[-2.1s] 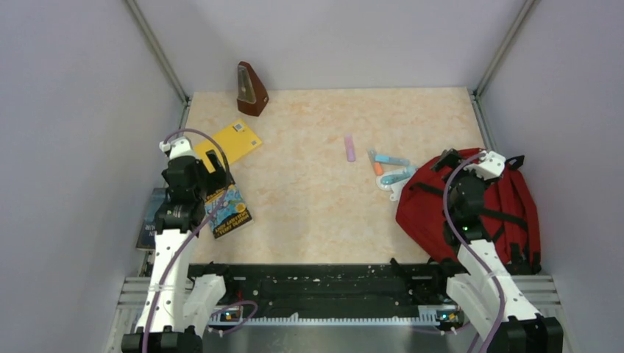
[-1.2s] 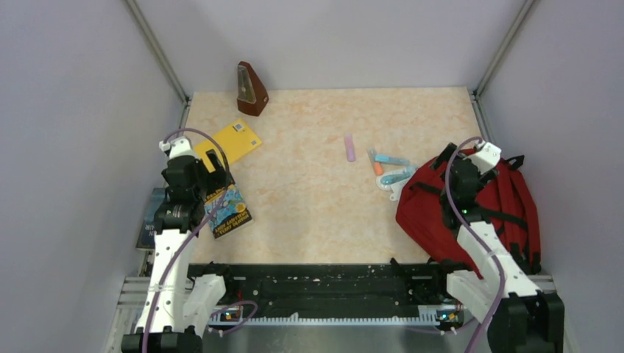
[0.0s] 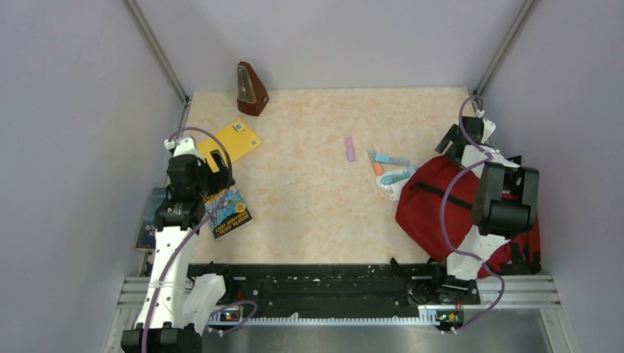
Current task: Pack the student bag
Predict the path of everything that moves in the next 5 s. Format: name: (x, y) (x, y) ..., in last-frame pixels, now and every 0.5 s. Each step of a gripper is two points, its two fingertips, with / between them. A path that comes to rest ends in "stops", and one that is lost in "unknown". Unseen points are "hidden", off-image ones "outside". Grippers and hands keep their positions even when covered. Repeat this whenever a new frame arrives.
red backpack: (470, 210) (463, 196) (454, 178) (379, 145) (369, 177) (351, 173) (365, 198) (366, 205) (362, 206) (343, 188) (317, 171)
robot's left gripper: (200, 181)/(228, 171) (201, 181)/(228, 171) (204, 178)/(232, 169) (220, 169)/(246, 167) (263, 156)/(281, 171) (272, 151)/(292, 169) (262, 151)/(285, 168) (279, 161)/(295, 183) (285, 165)/(297, 182) (280, 172)/(280, 172) (262, 163)/(262, 163)
robot's right gripper: (445, 152)/(466, 166) (459, 159)/(459, 159) (472, 120)/(472, 120) (406, 112)/(406, 112) (359, 135)/(359, 135) (355, 144)/(355, 144) (357, 157)/(357, 157) (357, 162)/(357, 162) (358, 169)/(358, 169) (349, 146)/(358, 127) (365, 145)/(389, 138)

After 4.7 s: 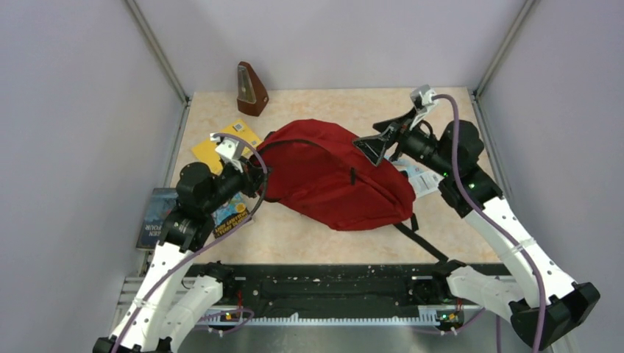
red backpack: (331, 176) (309, 169) (292, 165) (291, 165) (289, 164) (300, 168) (308, 181) (309, 195) (309, 195) (309, 195) (313, 198)
robot's left gripper: (270, 166)/(271, 166) (255, 164)/(255, 164) (244, 171)/(244, 171) (244, 171)/(244, 171) (244, 171)/(244, 171) (244, 172)/(244, 172) (245, 181)/(257, 183) (233, 166)/(261, 168) (262, 175)/(286, 181) (278, 181)/(301, 182) (301, 194)/(309, 195)
robot's right gripper: (354, 140)/(372, 126) (376, 142)/(402, 139) (374, 168)/(400, 168) (341, 192)/(362, 192) (337, 184)/(340, 184) (354, 174)/(354, 174) (368, 208)/(374, 208) (369, 202)/(391, 199) (339, 190)/(358, 183) (323, 173)/(342, 167) (340, 186)/(362, 179)

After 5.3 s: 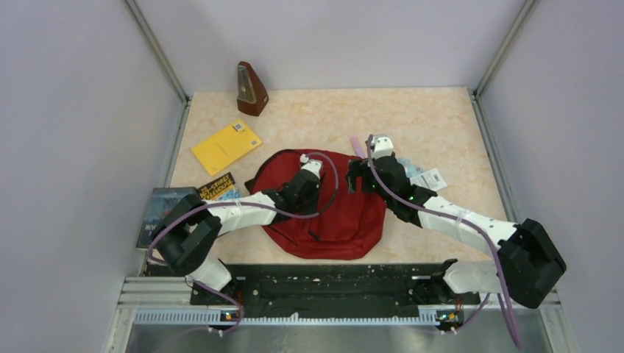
red backpack: (320, 204) (339, 225) stops
blue correction tape pack with white card: (413, 182) (425, 185) stops
robot's left gripper: (317, 205)/(317, 205) (323, 214)/(343, 217) (313, 177)/(330, 175) (320, 185)/(333, 182) (325, 185)/(333, 183) (328, 184)/(329, 184) (321, 179)/(321, 179) (317, 179)/(317, 179) (314, 179)/(314, 179) (309, 177)/(309, 177) (300, 170)/(300, 170)
robot's right gripper: (347, 176)/(371, 171) (375, 188)/(401, 188) (374, 194)/(398, 193) (373, 195)/(397, 194) (373, 196)/(397, 195) (373, 197)/(397, 196) (375, 199)/(399, 198) (383, 201)/(410, 202) (400, 200)/(406, 201) stops

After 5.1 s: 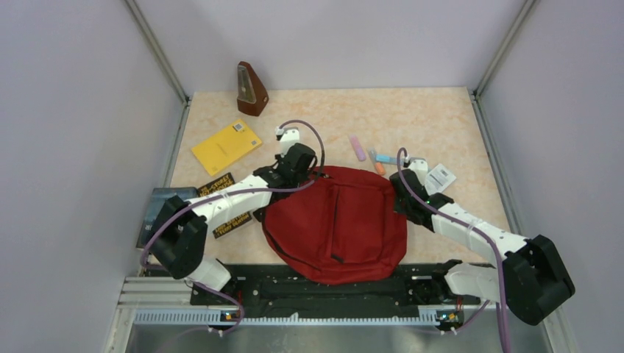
robot's left gripper: (297, 169)/(297, 169) (285, 172)/(285, 172) (309, 177)/(317, 177) (310, 182)/(319, 181) (310, 184)/(318, 183) (307, 186)/(311, 186) (304, 181)/(304, 181) (294, 173)/(294, 173) (286, 173)/(286, 173) (274, 179)/(274, 179) (264, 191)/(264, 191)

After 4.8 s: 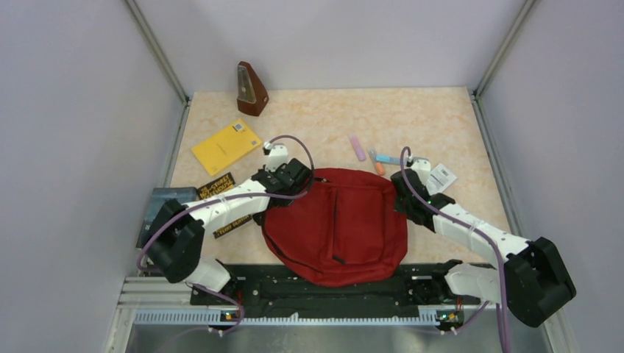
red backpack: (336, 226) (337, 227) (337, 227) (337, 227) (337, 227) (337, 227) (338, 227) (344, 224) (350, 222) stops
robot's left gripper: (266, 187)/(266, 187) (267, 194)/(267, 194) (272, 193)/(272, 193) (271, 194)/(271, 194) (271, 195)/(271, 195) (272, 198)/(272, 198) (273, 198)/(273, 198) (272, 198)/(272, 198) (271, 202)/(271, 202) stops
robot's right gripper: (402, 201)/(402, 201) (396, 196)/(411, 197) (369, 190)/(389, 188) (338, 206)/(356, 201) (325, 203)/(343, 196) (308, 185)/(324, 171) (310, 175)/(310, 175) (330, 165)/(330, 165) (349, 157)/(349, 157) (325, 151)/(343, 141) (305, 169)/(324, 165)

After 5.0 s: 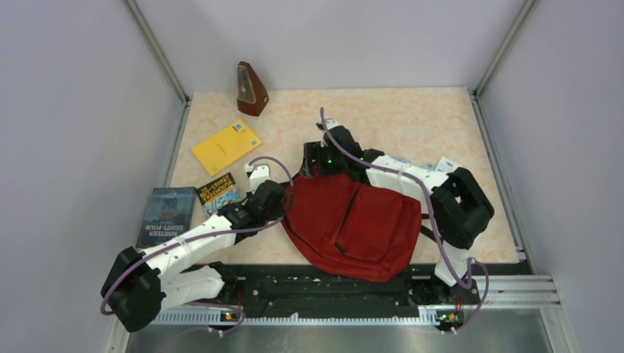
red backpack: (353, 220) (353, 220) (353, 220) (350, 215) (348, 207) stops
orange highlighter: hidden (375, 161) (375, 161) (375, 160) (374, 154) (373, 151) stops
robot's left gripper: (274, 206)/(274, 206) (276, 207)/(276, 207) (281, 210)/(281, 210) (287, 215)/(287, 215) (293, 226)/(293, 226) (310, 237)/(310, 237) (312, 233)/(325, 238) (278, 189)/(303, 190) (264, 184)/(288, 182) (262, 191)/(285, 186) (260, 182)/(283, 176)
robot's right gripper: (301, 171)/(320, 168) (288, 179)/(305, 177) (295, 174)/(295, 174) (296, 164)/(296, 164) (294, 158)/(294, 158) (293, 155)/(293, 155) (292, 155)/(292, 155) (283, 153)/(302, 149) (276, 171)/(293, 167) (283, 181)/(294, 180) (303, 187)/(303, 187)

